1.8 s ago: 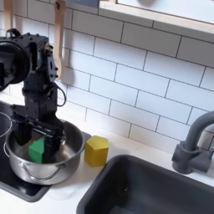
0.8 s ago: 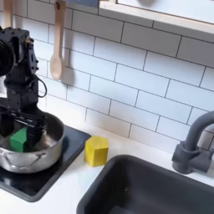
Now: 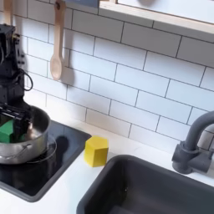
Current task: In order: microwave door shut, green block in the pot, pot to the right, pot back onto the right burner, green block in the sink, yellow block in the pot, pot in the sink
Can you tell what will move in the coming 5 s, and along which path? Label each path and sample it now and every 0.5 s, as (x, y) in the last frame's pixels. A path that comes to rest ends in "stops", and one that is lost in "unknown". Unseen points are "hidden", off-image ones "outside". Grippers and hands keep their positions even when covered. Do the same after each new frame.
steel pot: (14, 134) (8, 131) (3, 129) (2, 128) (1, 128) (2, 129) stops
green block: (7, 134) (3, 128) (0, 124) hidden hidden (1, 130) (2, 127) (8, 118) (38, 117) (81, 147) (108, 169)
gripper: (6, 125) outside outside outside outside (0, 129) (10, 122) (15, 111) (45, 111) (87, 137) (118, 163)

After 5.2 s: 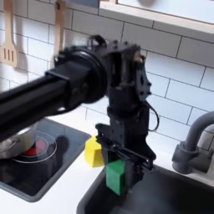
green block: (117, 177) (130, 189) (130, 205) (129, 204) stops
gripper: (123, 168) (137, 182) (139, 184) (138, 186) (124, 155) (111, 137) (103, 132) (101, 139) (95, 145) (95, 150) (96, 150)

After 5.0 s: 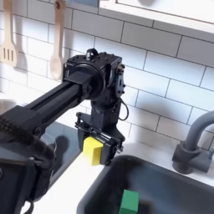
yellow block: (93, 150) (83, 143) (65, 128) (29, 115) (5, 109) hidden (1, 114) (7, 125) stops
gripper: (96, 150) (89, 143) (72, 127) (39, 111) outside outside outside (4, 116) (17, 108) (41, 114) (42, 123)

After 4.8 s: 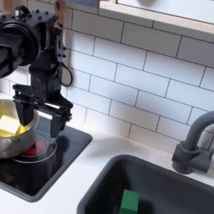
steel pot: (4, 129) (4, 129) (5, 130) (12, 131) (35, 134) (61, 141) (88, 155) (112, 168) (133, 186) (142, 195) (152, 207)
yellow block: (8, 127) (8, 127) (10, 127) (17, 129) (42, 131) (69, 138) (97, 153) (121, 166) (137, 181) (144, 189) (152, 202)
gripper: (42, 122) (35, 133) (34, 142) (40, 141) (62, 143) (88, 152) (118, 169) (141, 190) (173, 212) (175, 212) outside

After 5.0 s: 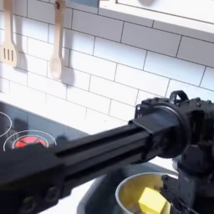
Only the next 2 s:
steel pot: (152, 207) (155, 206) (157, 205) stops
yellow block: (152, 202) (157, 206) (166, 212) stops
gripper: outside outside outside (136, 190) (97, 162)

